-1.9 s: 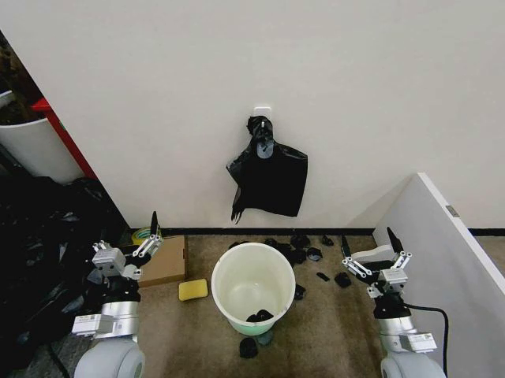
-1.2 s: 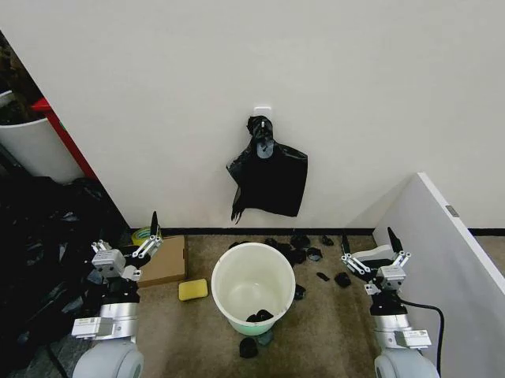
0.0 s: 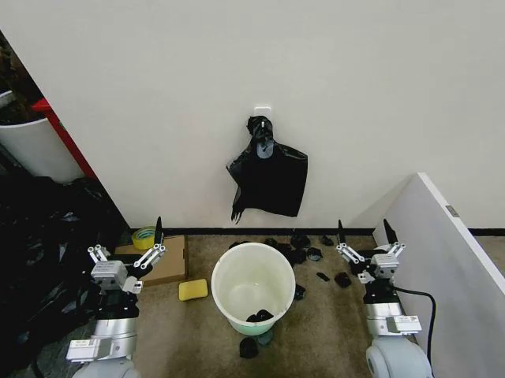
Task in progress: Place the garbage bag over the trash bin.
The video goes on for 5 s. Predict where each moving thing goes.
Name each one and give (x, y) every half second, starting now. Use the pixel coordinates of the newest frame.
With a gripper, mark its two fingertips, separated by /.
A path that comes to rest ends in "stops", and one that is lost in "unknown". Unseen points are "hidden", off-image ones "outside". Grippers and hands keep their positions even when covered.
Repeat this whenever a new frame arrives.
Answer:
robot's left gripper: (112, 220)/(158, 220) (115, 215)/(162, 216) (100, 219)/(149, 217) (100, 222)/(147, 220) (94, 224)/(141, 221) (94, 225)/(140, 221) (94, 226)/(139, 222) (90, 229)/(135, 224) (91, 230)/(136, 225) (90, 233)/(134, 227) (92, 234)/(136, 229)
robot's right gripper: (382, 220)/(343, 222) (373, 225)/(333, 229) (365, 212)/(326, 220) (285, 189)/(271, 180) (269, 161)/(265, 148) (270, 154)/(266, 147) (266, 150)/(266, 150) (257, 167)/(257, 167) (269, 167)/(268, 166) (267, 153)/(263, 147) (265, 149)/(263, 147)

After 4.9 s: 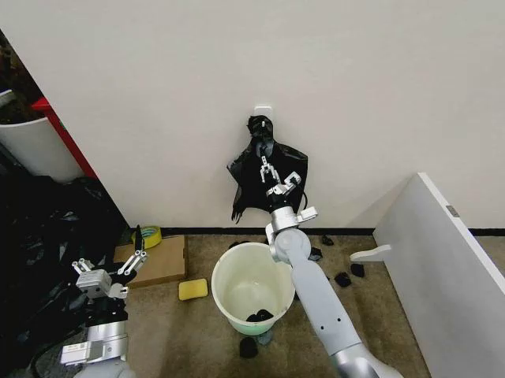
black garbage bag: (267, 175) (267, 175) (263, 175) (263, 182) (263, 189) (264, 194) stops
robot's left gripper: (92, 234)/(136, 228) (93, 235)/(137, 229) (92, 233)/(135, 227) (94, 230)/(138, 225) (93, 227)/(137, 222) (94, 226)/(138, 221) (96, 226)/(139, 221) (96, 227)/(139, 222) (95, 227)/(138, 223) (96, 223)/(139, 219) (145, 186)/(179, 196)
robot's right gripper: (264, 152)/(262, 150) (265, 146)/(265, 146) (258, 186)/(258, 186) (255, 238)/(255, 238) (252, 273)/(252, 273) (265, 252)/(260, 258) (297, 213)/(277, 220) (305, 204)/(282, 209) (291, 199)/(280, 203) (292, 198)/(292, 198) (281, 197)/(281, 198)

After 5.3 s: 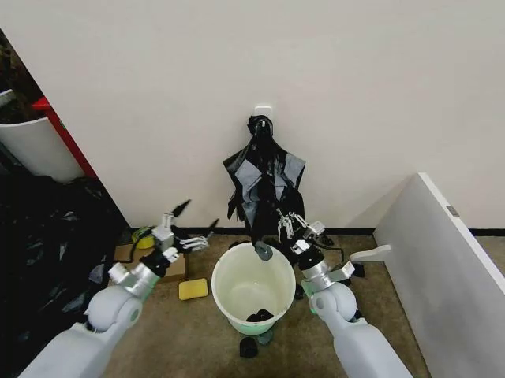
black garbage bag: (266, 197) (265, 197) (265, 197) (261, 196) (254, 209) (249, 236) (253, 245) (256, 248) (260, 244) (252, 254) (251, 274)
robot's left gripper: (191, 203)/(217, 221) (221, 202)/(242, 221) (241, 205)/(252, 214) (239, 206)/(239, 206) (221, 220)/(221, 220) (233, 246)/(234, 246) (224, 232)/(225, 232) (229, 229)/(229, 229) (234, 236)/(234, 236) (224, 248)/(224, 248) (216, 270)/(216, 270)
robot's right gripper: (275, 198)/(275, 198) (269, 197)/(269, 198) (269, 197)/(269, 197) (274, 198)/(274, 198) (282, 235)/(282, 235) (275, 265)/(275, 265) (291, 247)/(291, 247) (296, 239)/(296, 239) (300, 236)/(300, 236) (283, 259)/(283, 259) (294, 284)/(294, 284)

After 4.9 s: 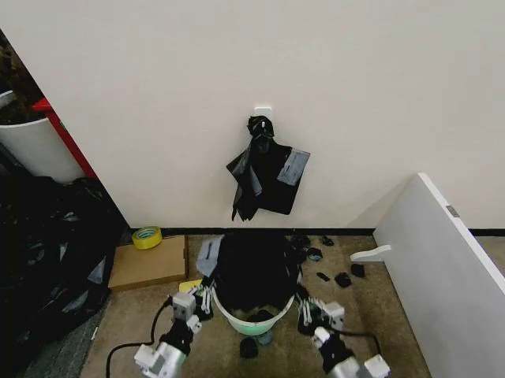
black garbage bag: (252, 272) (250, 285) (248, 294) (247, 299) (247, 305) (245, 305) stops
robot's left gripper: (213, 261)/(213, 261) (208, 288)/(208, 288) (207, 300)/(207, 300) (200, 310)/(200, 311) (196, 310)/(196, 310) (195, 306)/(196, 307) (166, 310)/(185, 315) (145, 319)/(180, 329) (187, 309)/(218, 329) (183, 263)/(222, 272) (125, 240)/(164, 234)
robot's right gripper: (293, 270)/(293, 270) (295, 308)/(295, 308) (289, 327)/(289, 327) (294, 323)/(294, 323) (297, 319)/(297, 319) (293, 316)/(292, 317) (303, 317)/(288, 331) (310, 318)/(288, 349) (306, 295)/(281, 325) (299, 249)/(278, 268) (278, 231)/(263, 250)

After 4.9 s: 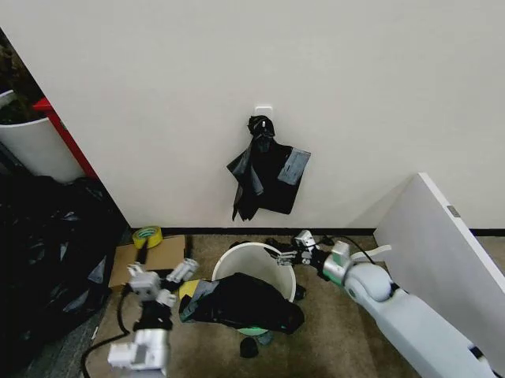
black garbage bag: (242, 305) (243, 305) (250, 306) (251, 307) (240, 303) (243, 297) (245, 293) (245, 293) (245, 293) (247, 291) (250, 290)
pale green trash bin: (253, 288) (254, 288) (259, 290) (263, 290) (263, 292) (266, 292) stops
robot's left gripper: (144, 240)/(184, 236) (103, 248)/(142, 237) (104, 251)/(144, 240) (104, 254)/(144, 242) (109, 255)/(148, 241) (102, 254)/(142, 240) (104, 253)/(143, 240) (117, 257)/(154, 246) (121, 261)/(158, 249) (151, 261)/(184, 253) (202, 269)/(231, 268)
robot's right gripper: (283, 230)/(266, 247) (268, 240)/(262, 253) (270, 252)/(269, 254) (286, 257)/(285, 257) (300, 273)/(300, 273) (307, 283)/(306, 282) (314, 286)/(302, 279) (295, 259)/(265, 263) (279, 266)/(252, 273) (272, 266)/(262, 268) (270, 266)/(270, 266)

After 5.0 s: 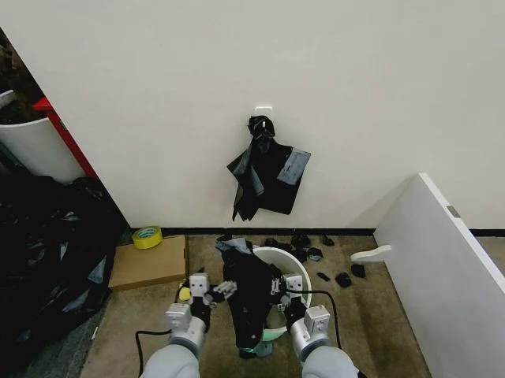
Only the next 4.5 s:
black garbage bag: (250, 290) (253, 291) (255, 291) (256, 291) (256, 290) (249, 288) (251, 274) (255, 259) (257, 256) (258, 250)
pale green trash bin: (268, 293) (268, 293) (267, 293) (267, 293) (267, 293) (258, 292) (251, 289) (249, 283) (255, 276) (256, 268)
robot's left gripper: (202, 269)/(231, 268) (218, 279)/(248, 281) (216, 281)/(245, 282) (224, 282)/(251, 283) (231, 282)/(247, 283) (225, 280)/(227, 280) (207, 275)/(209, 276) (211, 251)/(213, 251) (220, 243)/(222, 243) (217, 244)/(218, 243)
robot's right gripper: (270, 266)/(270, 266) (281, 266)/(281, 266) (283, 268)/(283, 268) (281, 269)/(281, 269) (280, 270)/(280, 270) (278, 261)/(278, 261) (293, 239)/(293, 239) (305, 256)/(305, 256) (283, 269)/(283, 270) (294, 256)/(288, 258)

